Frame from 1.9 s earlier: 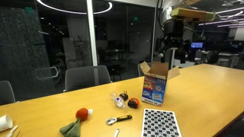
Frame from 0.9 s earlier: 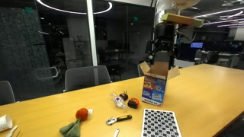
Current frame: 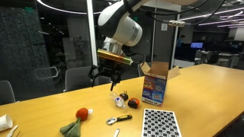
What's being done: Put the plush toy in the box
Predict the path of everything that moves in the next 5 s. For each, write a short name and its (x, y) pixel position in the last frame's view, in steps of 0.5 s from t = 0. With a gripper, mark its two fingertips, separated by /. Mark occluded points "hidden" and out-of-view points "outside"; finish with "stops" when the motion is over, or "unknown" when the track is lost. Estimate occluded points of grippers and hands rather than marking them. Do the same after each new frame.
red plush radish with green leaves: (76, 123) (76, 123) (76, 123) (76, 123) (76, 123) (76, 123) (76, 124) (76, 125) (82, 120) (93, 99) (114, 78)
gripper: (111, 90)/(94, 87) (96, 101)/(79, 98) (93, 109)/(78, 107) (91, 115)/(77, 113) (93, 111)/(80, 109) (93, 111)/(80, 110) (93, 115)/(80, 113) (89, 117)/(83, 116) (91, 114)/(89, 114) (102, 90)/(100, 90) (112, 66)/(111, 65)

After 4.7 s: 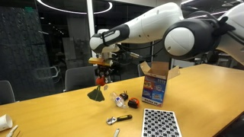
red plush radish with green leaves: (98, 90) (122, 73) (146, 56) (170, 49) (185, 64) (181, 73) (173, 73) hidden hidden hidden hidden
gripper: (105, 82)/(103, 81) (118, 58)/(116, 58) (146, 42)/(144, 43) (176, 36)/(173, 37) (188, 53)/(186, 54) (182, 64)/(180, 64) (170, 65)/(168, 66) (166, 66)/(159, 69) (169, 62)/(158, 68) (181, 46)/(167, 52) (192, 44)/(175, 49)

